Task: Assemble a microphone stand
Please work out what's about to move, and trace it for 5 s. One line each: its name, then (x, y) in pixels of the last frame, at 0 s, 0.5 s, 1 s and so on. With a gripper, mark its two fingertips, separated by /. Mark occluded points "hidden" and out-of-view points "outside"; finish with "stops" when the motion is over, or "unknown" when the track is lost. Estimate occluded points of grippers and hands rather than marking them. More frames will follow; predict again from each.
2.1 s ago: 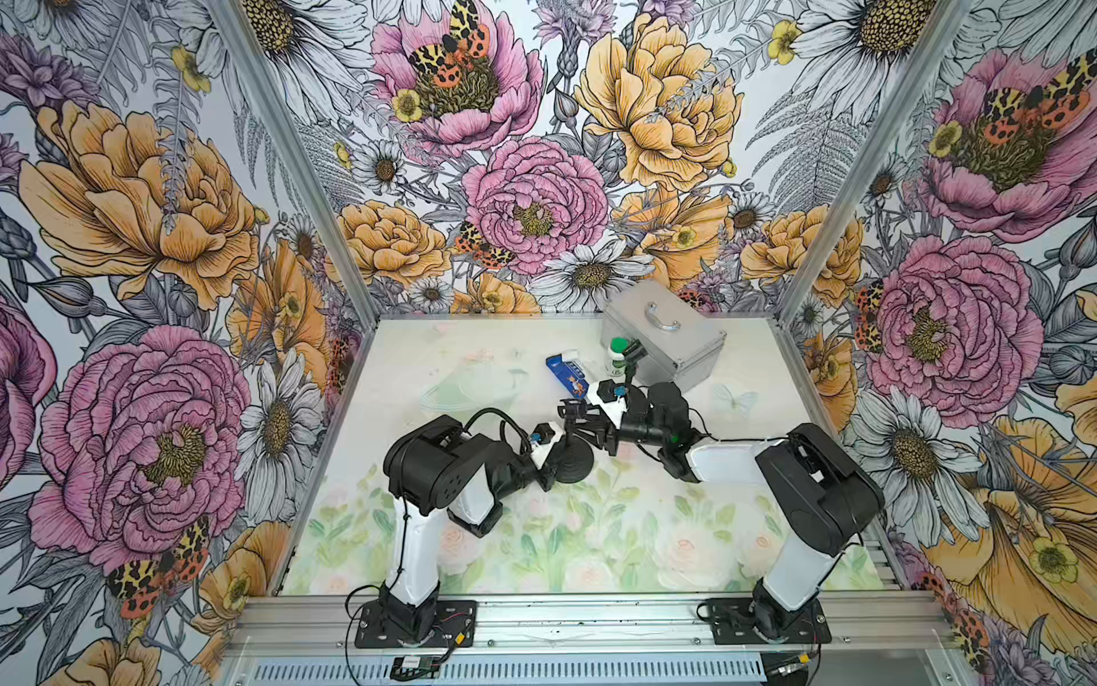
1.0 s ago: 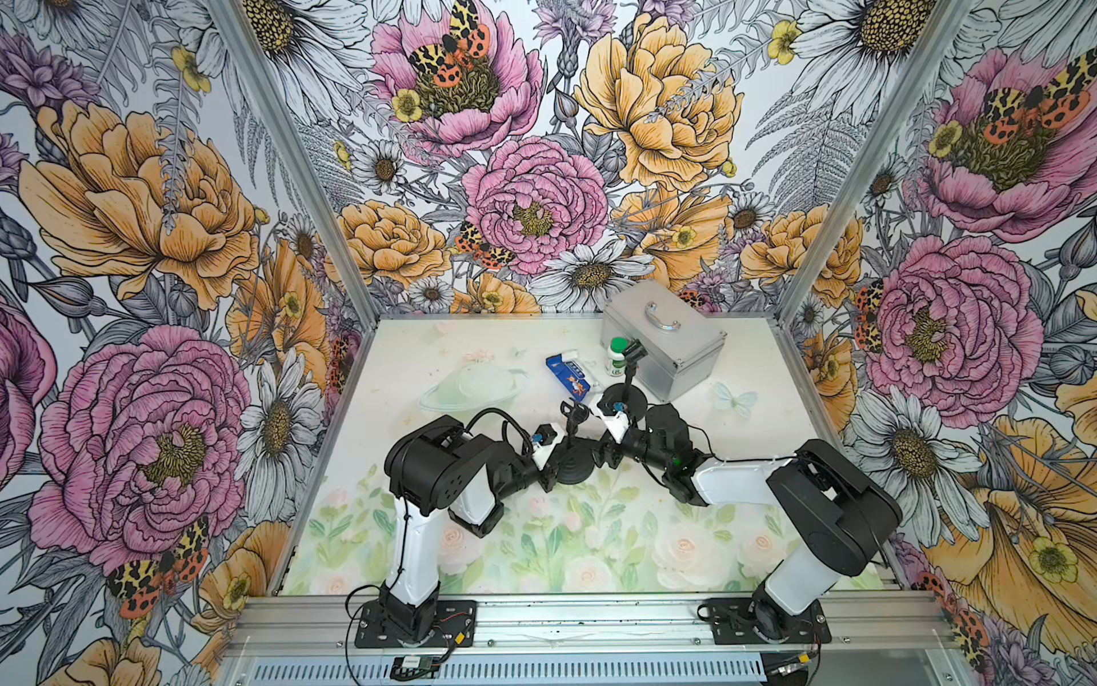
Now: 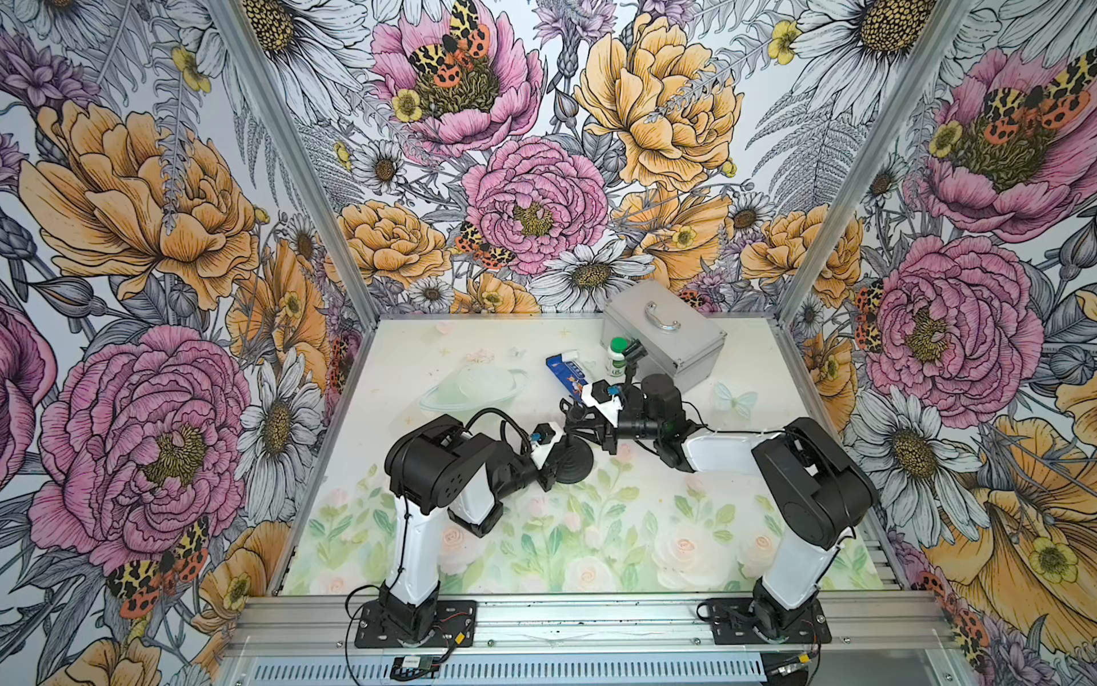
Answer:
robot's right gripper: (565, 426)/(566, 420) (567, 427)/(577, 422) (571, 434)/(584, 413) (561, 421)/(565, 416) (564, 428)/(590, 410) (561, 434)/(569, 411) (558, 429)/(563, 420) (563, 429)/(586, 415) (566, 437)/(574, 418) (566, 425)/(569, 419) (561, 425)/(584, 416)

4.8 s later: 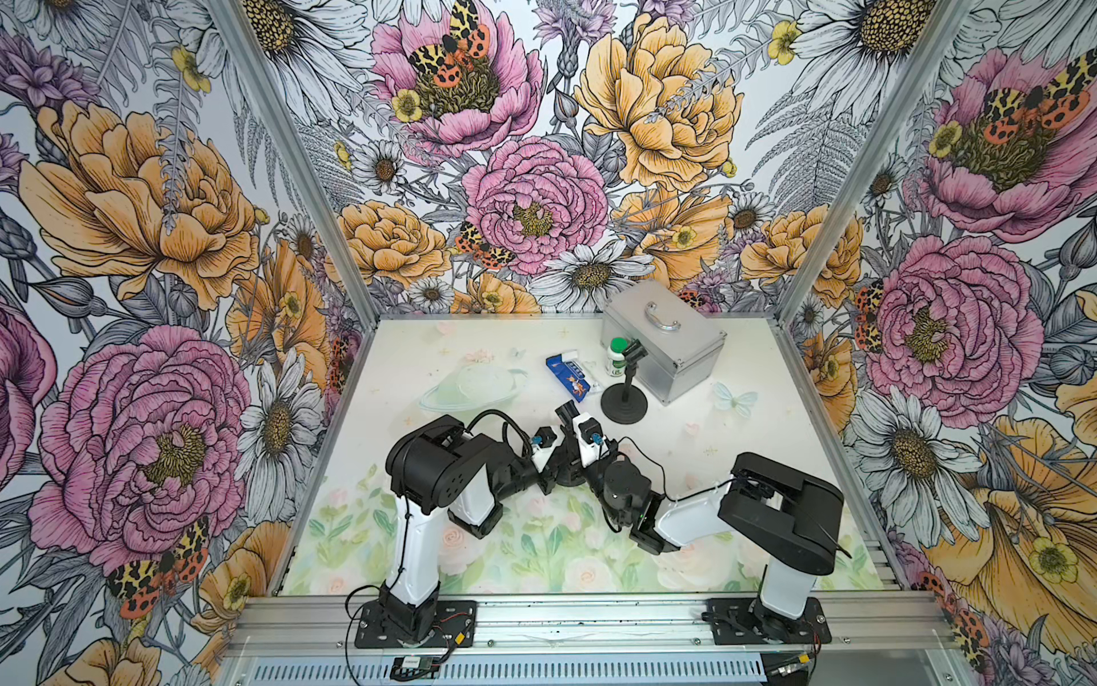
robot's right gripper: (564, 427)/(572, 423) (560, 439)/(579, 415) (559, 443)/(565, 420) (560, 426)/(563, 420) (558, 424)/(573, 413) (561, 440)/(569, 421) (562, 428)/(565, 420) (561, 426)/(579, 418) (575, 449)/(584, 426) (565, 434)/(566, 419) (564, 426)/(565, 419)

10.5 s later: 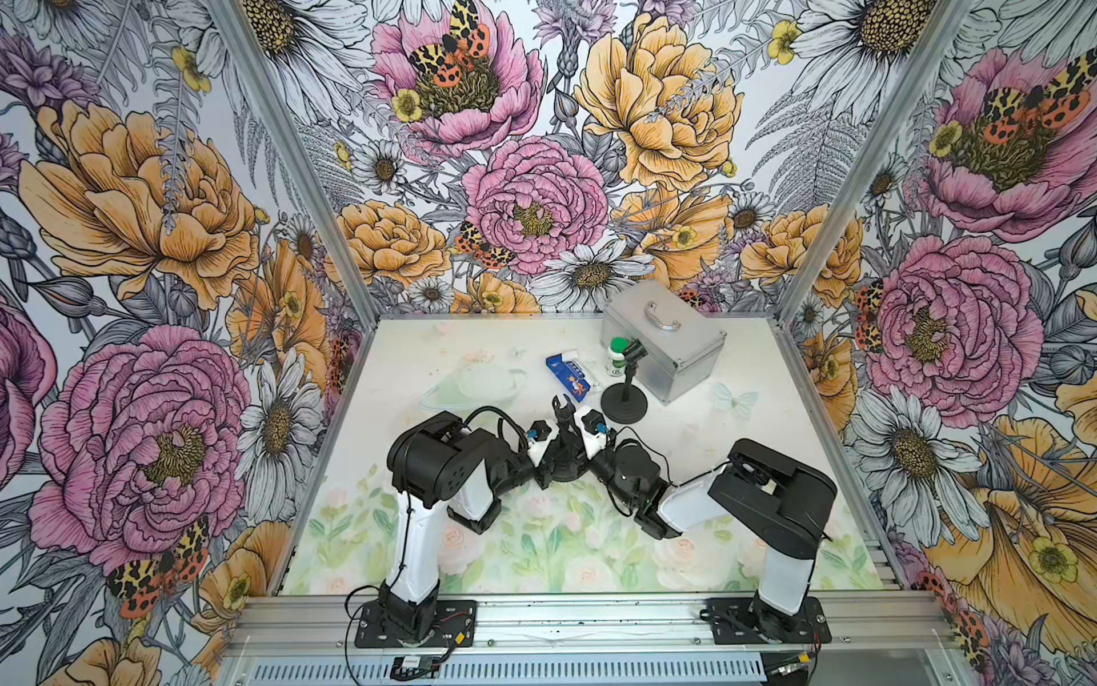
robot's right gripper: (562, 423)/(569, 419) (578, 440)/(588, 415) (562, 430)/(561, 415) (561, 428)/(562, 419) (560, 423)/(569, 416) (571, 429)/(576, 405) (564, 426)/(564, 420) (559, 426)/(564, 420) (567, 432)/(578, 410) (561, 429)/(560, 416) (562, 420)/(566, 412)

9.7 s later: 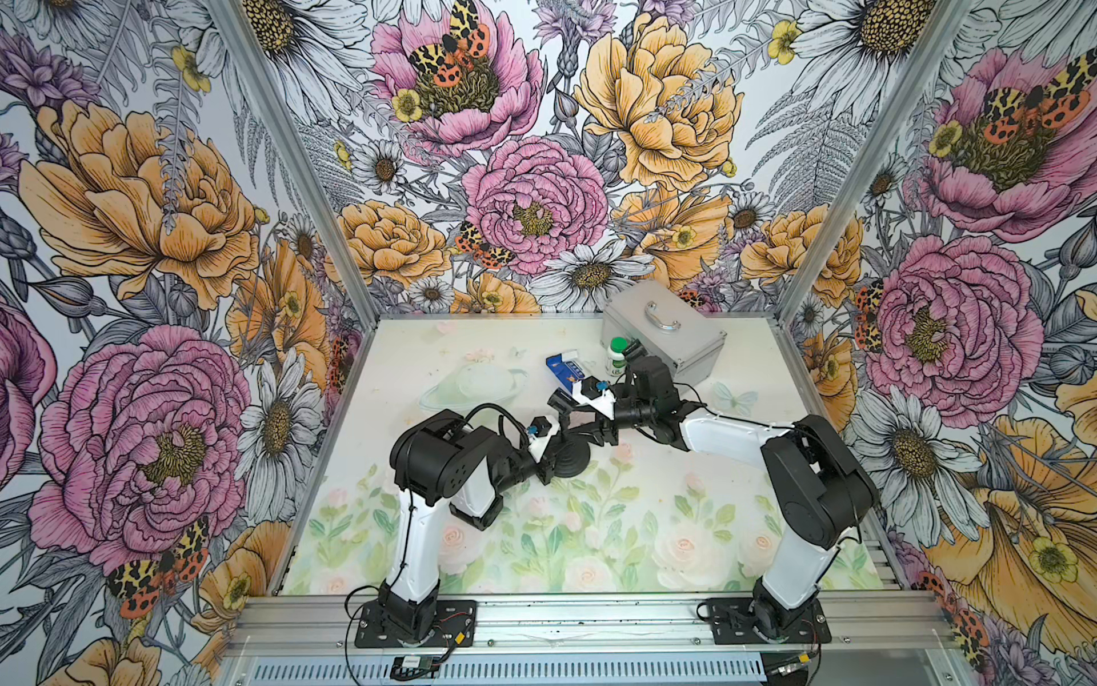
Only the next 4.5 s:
black round stand base: (567, 453) (566, 453) (564, 452) (583, 448) (627, 440) (596, 422) (534, 383) stops
black pole with microphone clip: (562, 417) (561, 417) (560, 417) (582, 412) (629, 400) (600, 377) (529, 343) (520, 339) (528, 343) (529, 343)
robot's left gripper: (570, 438)/(574, 443) (571, 440)/(575, 445) (568, 439)/(573, 444) (573, 444)/(582, 457) (581, 451)/(590, 470) (562, 438)/(577, 457) (550, 435)/(567, 452) (552, 436)/(569, 454) (553, 436)/(570, 454) (546, 428)/(574, 457)
robot's right gripper: (565, 431)/(567, 408) (561, 421)/(561, 414) (561, 417)/(568, 413) (573, 409)/(581, 406) (637, 398)/(645, 395) (595, 376)/(602, 373) (519, 333)/(525, 329) (521, 340)/(527, 336) (518, 351)/(536, 339) (552, 402)/(575, 375)

